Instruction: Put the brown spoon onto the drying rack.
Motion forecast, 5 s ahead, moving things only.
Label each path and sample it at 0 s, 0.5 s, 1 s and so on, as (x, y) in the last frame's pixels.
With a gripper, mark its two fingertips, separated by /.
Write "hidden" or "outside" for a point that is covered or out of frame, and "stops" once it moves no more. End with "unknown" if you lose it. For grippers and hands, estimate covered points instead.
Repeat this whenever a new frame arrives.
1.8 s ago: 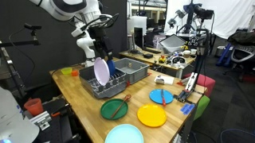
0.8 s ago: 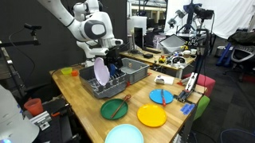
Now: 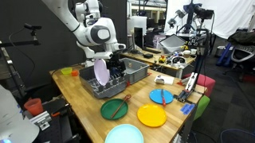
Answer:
brown wooden spoon: (121, 106) (121, 106) (121, 106) (121, 106) (121, 106) (121, 106) (121, 106) (120, 106) (117, 104) (120, 101) (124, 98)
gripper: (122, 76)/(113, 75) (123, 85)/(114, 84) (125, 93)/(116, 92) (129, 95)/(120, 95) (130, 96)/(121, 97) (130, 97)/(121, 98) (130, 97)/(123, 98) (129, 99)/(123, 100) (127, 100)/(123, 100) (128, 101)/(127, 101) (132, 95)/(131, 95)

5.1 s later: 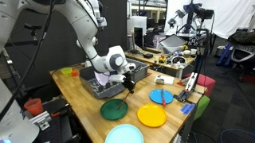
brown wooden spoon: (126, 98) (123, 85) (114, 68) (101, 50) (87, 54) (84, 58) (80, 54) (77, 48) hidden (85, 60) (85, 62)
gripper: (133, 93)/(132, 93) (130, 79)/(129, 79) (124, 59)/(123, 59) (104, 41)/(103, 41) (89, 46)/(88, 46) (87, 50)/(86, 50) (85, 47)/(83, 47) (74, 37)/(73, 37) (76, 44)/(75, 43) (76, 46)/(75, 46) (75, 46)/(74, 46)

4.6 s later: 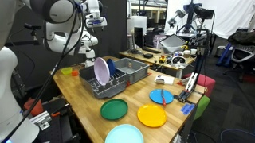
brown wooden spoon: (85, 60) (85, 62) (86, 65) (87, 67) (88, 69) stops
gripper: (76, 46)/(75, 46) (75, 47)/(73, 47) (77, 48)/(76, 48) (79, 52)/(78, 52) (80, 55)/(79, 55) (81, 57)/(77, 56) (84, 56)/(75, 55) (85, 55)/(74, 55) (84, 48)/(74, 49) (93, 40)/(83, 42) (99, 37)/(88, 38)

